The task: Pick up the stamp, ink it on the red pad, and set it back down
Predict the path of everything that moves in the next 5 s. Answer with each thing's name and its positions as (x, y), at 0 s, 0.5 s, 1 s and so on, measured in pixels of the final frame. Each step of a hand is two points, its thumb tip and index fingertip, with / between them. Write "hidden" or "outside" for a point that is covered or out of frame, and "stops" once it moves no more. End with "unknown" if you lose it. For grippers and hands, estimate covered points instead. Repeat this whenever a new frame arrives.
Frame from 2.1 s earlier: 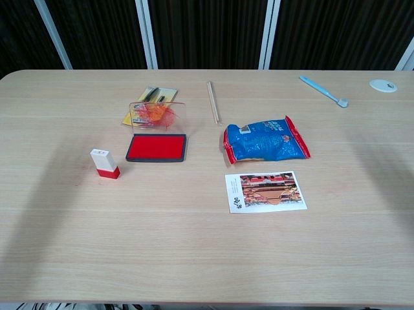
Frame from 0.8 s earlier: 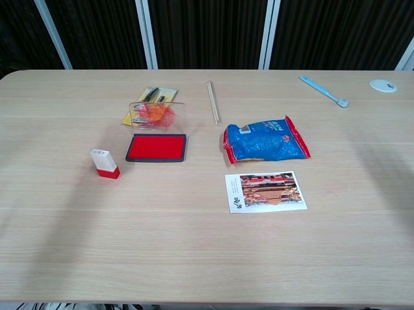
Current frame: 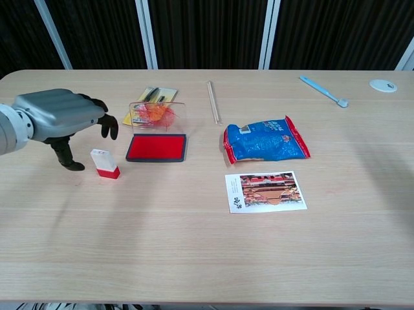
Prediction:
white and red stamp: (105, 164) (105, 164) (105, 164) (105, 164) (105, 165) (103, 164) (108, 151) (122, 133) (136, 128) (142, 132) (148, 136)
left robot hand: (83, 167)/(114, 138) (92, 169)/(113, 149) (93, 169)/(109, 154) (96, 167)/(109, 155) (99, 166)/(109, 157) (97, 163)/(105, 155) (102, 151)/(109, 142) (117, 133)/(123, 124) (131, 127)/(136, 116) (139, 130)/(145, 120) (145, 135)/(152, 126)

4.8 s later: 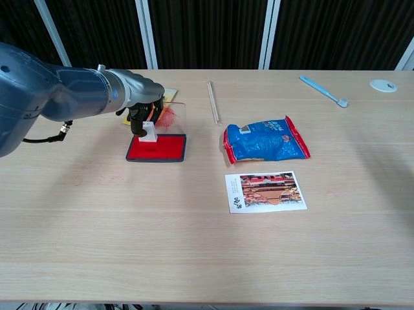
white and red stamp: (148, 135) (148, 138) (146, 140) (146, 140) (145, 140) (145, 140) (144, 140) (142, 137) (130, 130) (97, 149) (102, 160)
left robot hand: (145, 134)/(152, 124) (144, 137)/(152, 128) (143, 139)/(151, 130) (143, 140)/(151, 131) (143, 141)/(151, 131) (142, 141)/(151, 131) (142, 140)/(150, 131) (139, 136)/(147, 127) (125, 128)/(135, 118) (92, 148)/(100, 138) (98, 160)/(106, 150)

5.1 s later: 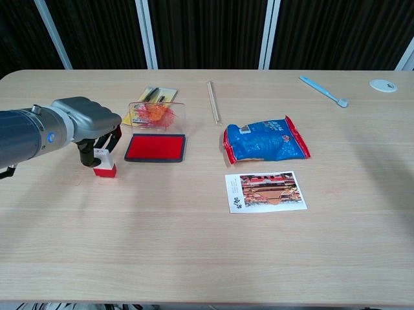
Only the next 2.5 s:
left robot hand: (99, 162)/(107, 152) (98, 165)/(106, 155) (96, 165)/(104, 154) (92, 169)/(106, 152) (78, 154)/(113, 103) (66, 128)/(100, 64)

